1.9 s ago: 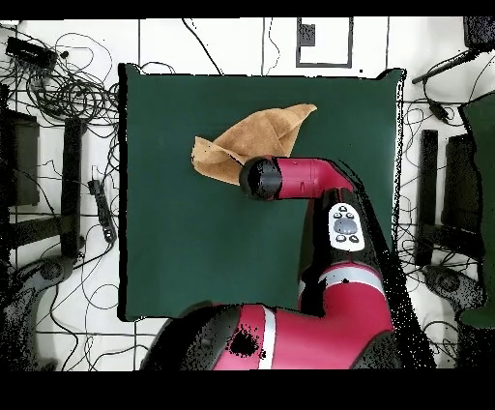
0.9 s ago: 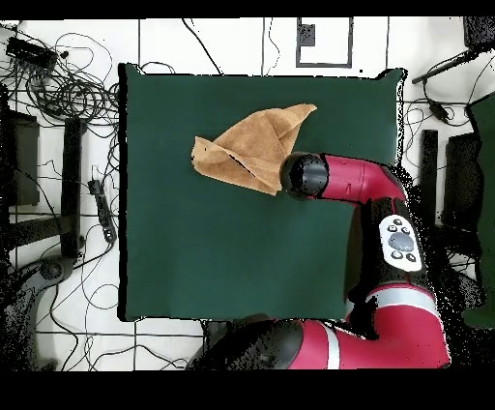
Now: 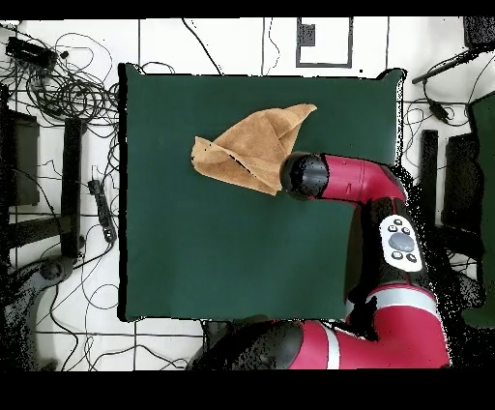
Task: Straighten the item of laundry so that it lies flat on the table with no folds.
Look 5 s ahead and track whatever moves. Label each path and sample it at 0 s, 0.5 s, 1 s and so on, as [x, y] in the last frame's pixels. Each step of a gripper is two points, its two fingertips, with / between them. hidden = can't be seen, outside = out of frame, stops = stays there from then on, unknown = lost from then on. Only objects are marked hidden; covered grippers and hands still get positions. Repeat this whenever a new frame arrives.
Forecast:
gripper: [299, 167]/[314, 166] [299, 167]/[314, 166] [299, 167]/[314, 166] [299, 167]/[314, 166] [299, 166]/[314, 166] [285, 159]/[300, 157] [270, 155]/[284, 153] [275, 160]/[289, 158] [278, 163]/[292, 161] stops

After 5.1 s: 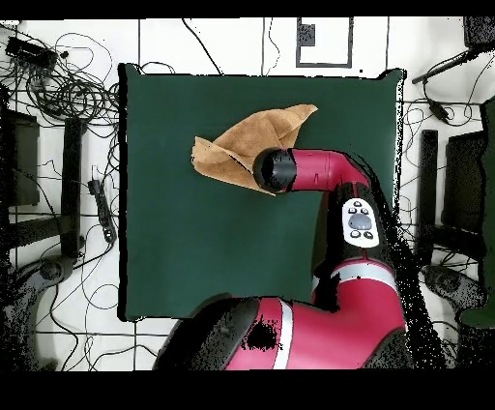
tan towel: [254, 148] [254, 148] [254, 148] [254, 148] [255, 148] [255, 147] [255, 147] [256, 147] [258, 148] [286, 150] [298, 151]
gripper: [278, 163]/[292, 162] [278, 161]/[293, 160] [278, 161]/[293, 160] [278, 161]/[293, 160] [279, 161]/[288, 160] [281, 160]/[281, 160] [281, 160]/[281, 160] [281, 160]/[281, 160] [285, 162]/[285, 162] [309, 164]/[309, 164] [324, 166]/[324, 166]

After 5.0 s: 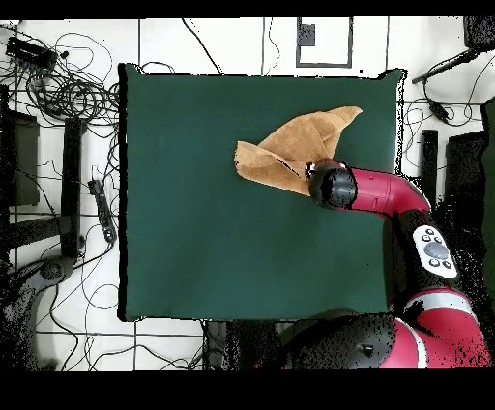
tan towel: [298, 151] [299, 151] [299, 152] [302, 151] [304, 150] [304, 150] [305, 152] [306, 155] [308, 156] [310, 159] [314, 164]
gripper: [324, 166]/[324, 166] [325, 166]/[325, 166] [325, 166]/[325, 166] [329, 164]/[329, 164] [330, 164]/[330, 164] [330, 164]/[330, 164] [330, 169]/[330, 169] [331, 171]/[331, 171] [332, 174]/[332, 174] [334, 179]/[334, 179] [336, 186]/[336, 186]

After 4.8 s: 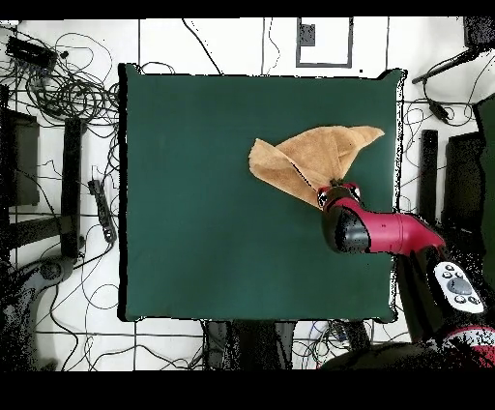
tan towel: [312, 162] [316, 167] [320, 171] [322, 174] [325, 177] [327, 182] [327, 183] [328, 184] [328, 188] [330, 195] [330, 197]
gripper: [334, 181]/[334, 181] [337, 188]/[337, 188] [339, 193]/[339, 193] [340, 196]/[340, 196] [341, 201]/[341, 201] [342, 206]/[342, 206] [342, 208]/[342, 208] [341, 209]/[341, 209] [340, 214]/[340, 214] [339, 222]/[339, 222] [338, 227]/[338, 227]

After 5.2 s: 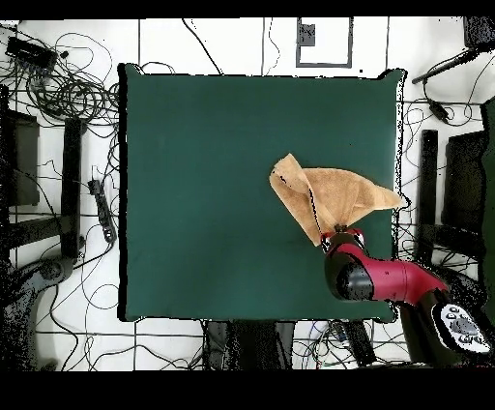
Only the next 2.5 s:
tan towel: [330, 197] [328, 200] [322, 205] [312, 213] [301, 220] [289, 223]
gripper: [338, 227]/[338, 227] [334, 231]/[334, 231] [319, 238]/[319, 238] [299, 244]/[299, 244] [284, 246]/[284, 246] [262, 243]/[262, 243]

